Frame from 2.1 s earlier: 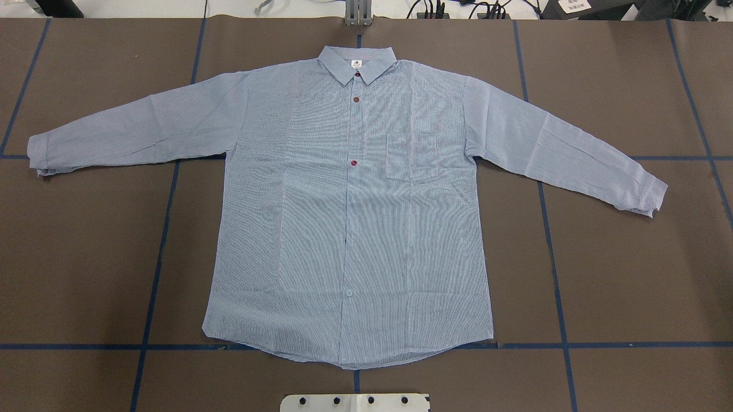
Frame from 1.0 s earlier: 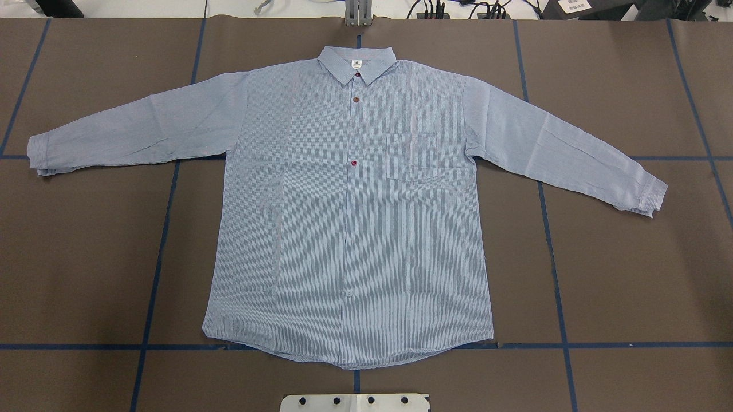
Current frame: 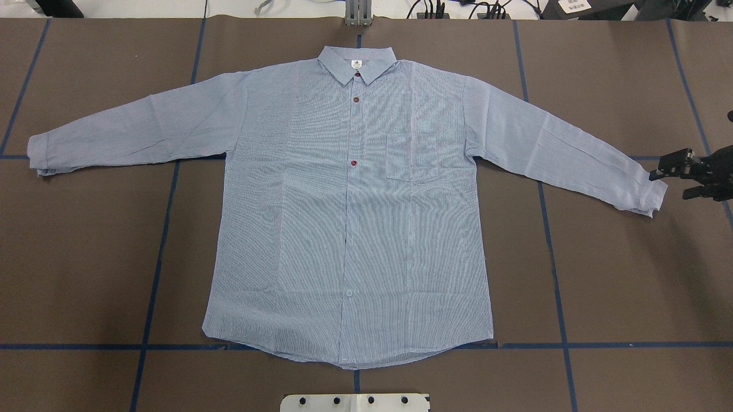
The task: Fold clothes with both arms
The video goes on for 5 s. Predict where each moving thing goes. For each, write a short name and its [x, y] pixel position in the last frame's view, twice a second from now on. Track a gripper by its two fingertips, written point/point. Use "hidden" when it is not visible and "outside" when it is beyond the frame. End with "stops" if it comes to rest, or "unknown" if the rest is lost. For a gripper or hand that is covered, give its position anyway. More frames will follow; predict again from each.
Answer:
light blue striped shirt: [349, 201] [349, 201] [349, 201] [349, 201] [345, 201] [334, 203] [326, 204] stops
robot's right gripper: [653, 177]/[685, 194] [635, 187]/[665, 206] [632, 196]/[661, 214] [639, 206]/[648, 211] [616, 186]/[618, 187] [493, 119]/[494, 120] [402, 91]/[404, 92] [345, 92]/[347, 92] [327, 98]/[329, 99] [315, 100]/[318, 102] [291, 92]/[318, 103]

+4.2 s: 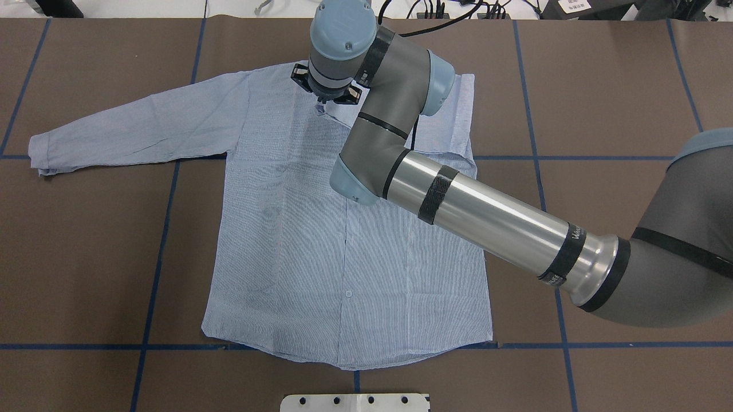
robot's left gripper: outside outside outside outside/[11, 112] [19, 116]/[53, 120] [15, 136]/[43, 135] [11, 153]/[37, 150] [24, 162]/[46, 160] [30, 166]/[44, 164] [40, 161]/[40, 161] [82, 109]/[83, 109]
robot's right gripper: [322, 99]/[324, 99] [311, 100]/[318, 103] [283, 86]/[320, 104] [339, 92]/[381, 117] [427, 102]/[469, 129] [439, 103]/[481, 128] [442, 102]/[485, 128] [445, 102]/[488, 127] [446, 102]/[488, 128] [446, 102]/[488, 128] [468, 94]/[510, 120]

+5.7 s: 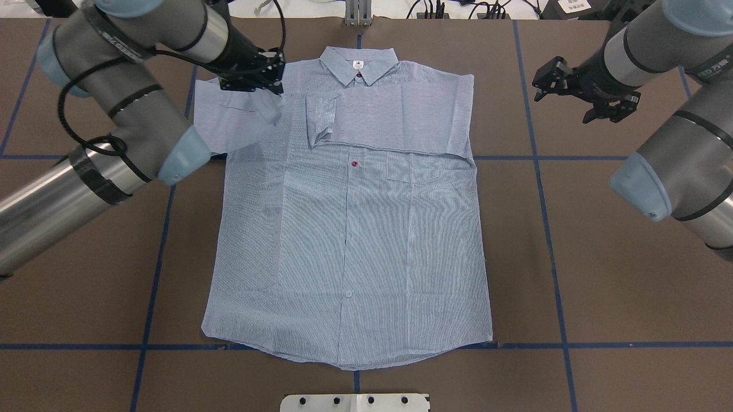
robot's left gripper: [280, 91]/[281, 91] [374, 130]/[375, 130] [401, 148]/[402, 147] [414, 156]/[417, 155] [429, 165]/[458, 153] [410, 169]/[450, 151] [317, 176]/[354, 164] [226, 176]/[265, 169] [214, 178]/[253, 171] stops
robot's right gripper: [538, 98]/[582, 118] [554, 101]/[598, 121] [554, 102]/[599, 122] [557, 104]/[602, 124] [558, 108]/[603, 128] [523, 136]/[568, 157] [473, 203]/[514, 232] [477, 284]/[510, 315] [479, 319]/[511, 350] [477, 332]/[506, 359] [477, 335]/[498, 354]

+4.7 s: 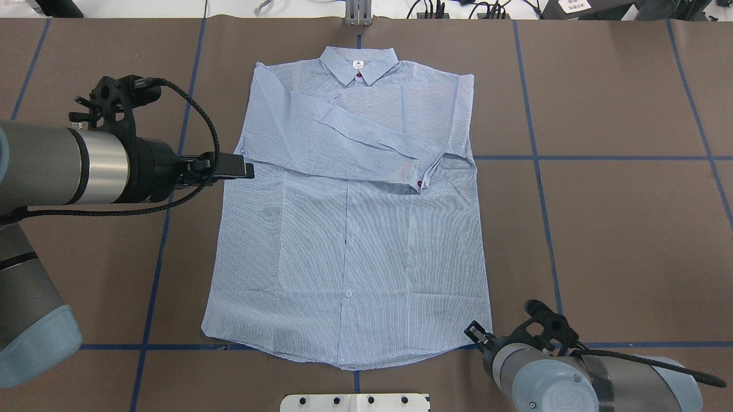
robot's left gripper: [213, 178]/[252, 171] [213, 177]/[251, 171] [213, 178]/[251, 171] [213, 178]/[251, 171] [212, 177]/[250, 170] [212, 177]/[250, 170] [208, 179]/[246, 172] [169, 216]/[210, 205] [174, 271]/[217, 258] [184, 303]/[227, 286] [187, 310]/[227, 293]
robot's right gripper: [475, 333]/[501, 357] [477, 335]/[498, 355] [477, 336]/[498, 355] [478, 337]/[495, 352] [479, 335]/[494, 348] [483, 337]/[490, 343] [486, 337]/[486, 337] [483, 334]/[483, 334] [482, 333]/[482, 333] stops

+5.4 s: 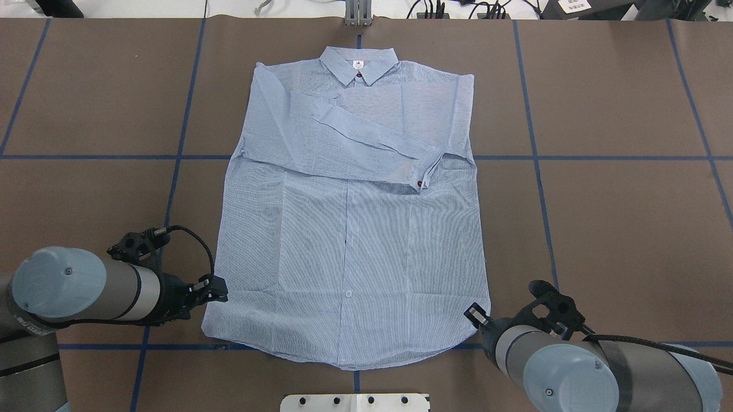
light blue striped shirt: [348, 211] [348, 211] [348, 211] [348, 211] [348, 211] [348, 213] [348, 226] [349, 234] [348, 228] [345, 209] [347, 170]
robot's left gripper: [191, 312]/[225, 297] [197, 324]/[227, 311] [201, 332]/[226, 321] [199, 333]/[221, 323] [205, 330]/[215, 325] [203, 332]/[203, 332] [201, 358]/[202, 358] [204, 369]/[205, 369] [203, 353]/[203, 353] [209, 266]/[210, 265] [211, 161]/[212, 161]
robot's right gripper: [482, 325]/[482, 325] [482, 325]/[482, 325] [481, 324]/[481, 324] [481, 324]/[481, 324] [481, 324]/[481, 324] [482, 324]/[482, 324] [488, 329]/[488, 329] [493, 345]/[493, 345] [489, 350]/[489, 350] [465, 259]/[465, 259] [484, 164]/[484, 164]

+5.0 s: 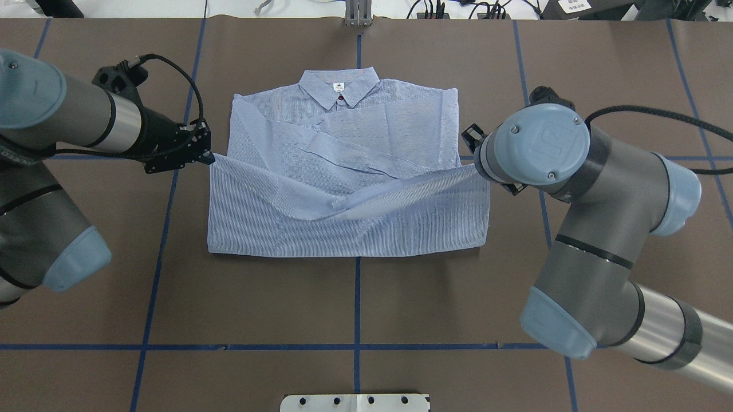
light blue striped shirt: [347, 168] [346, 155] [344, 145] stops
robot's left gripper: [211, 158]/[211, 157] [201, 98]/[202, 97] [214, 81]/[215, 81] [218, 76]/[218, 76] [217, 79]/[222, 76] [202, 65]/[216, 56] [192, 62]/[206, 52] [184, 62]/[198, 53] [183, 62]/[197, 54] [181, 63]/[196, 54] [178, 66]/[193, 57]
robot's right gripper: [485, 161]/[485, 161] [496, 97]/[496, 97] [472, 71]/[472, 71] [470, 78]/[470, 78] [464, 79]/[471, 89] [452, 101]/[464, 120] [465, 166]/[478, 185] [467, 175]/[481, 195] [469, 186]/[475, 195] [469, 193]/[469, 193] [468, 174]/[474, 185]

